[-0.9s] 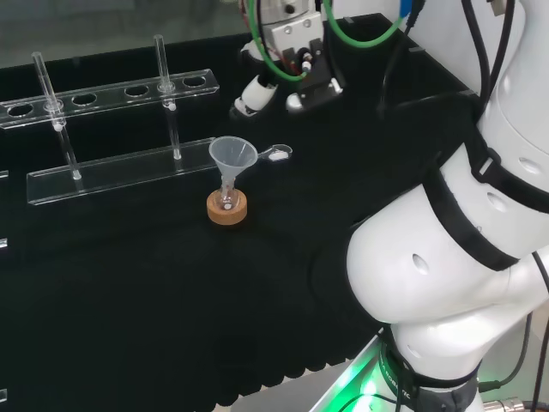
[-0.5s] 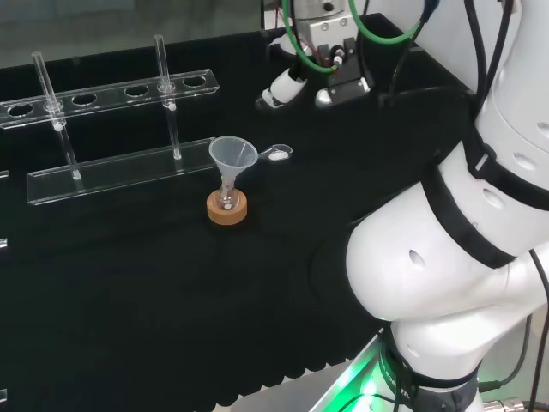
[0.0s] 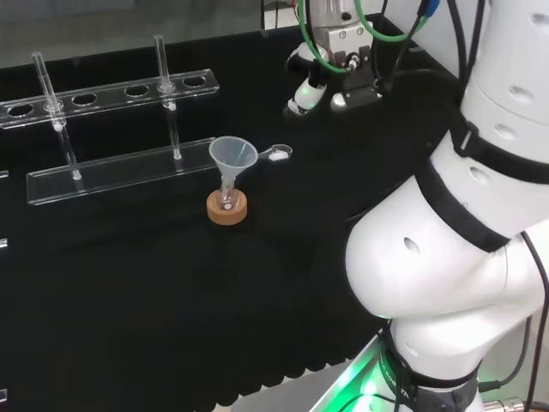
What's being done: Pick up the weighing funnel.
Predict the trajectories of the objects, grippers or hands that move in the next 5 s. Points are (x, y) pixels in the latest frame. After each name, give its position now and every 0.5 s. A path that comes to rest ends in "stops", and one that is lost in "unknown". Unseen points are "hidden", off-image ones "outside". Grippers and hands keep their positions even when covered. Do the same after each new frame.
robot's hand: (298, 93) (300, 122) (294, 132) (287, 139) (282, 144) (282, 149) (281, 151) (277, 155) (277, 155) (280, 159) (283, 157)

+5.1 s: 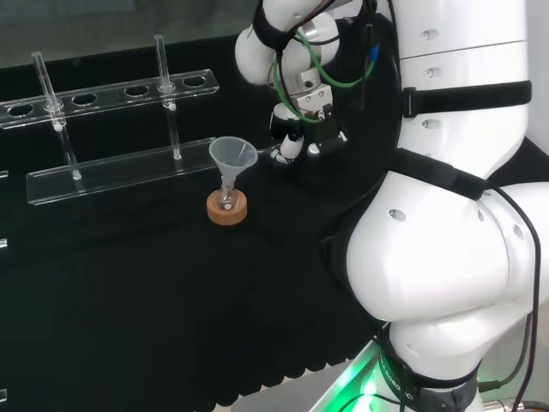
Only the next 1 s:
glass weighing funnel with white powder: (271, 151) (277, 135) (285, 122)
robot's hand: (285, 155) (293, 141) (302, 127)

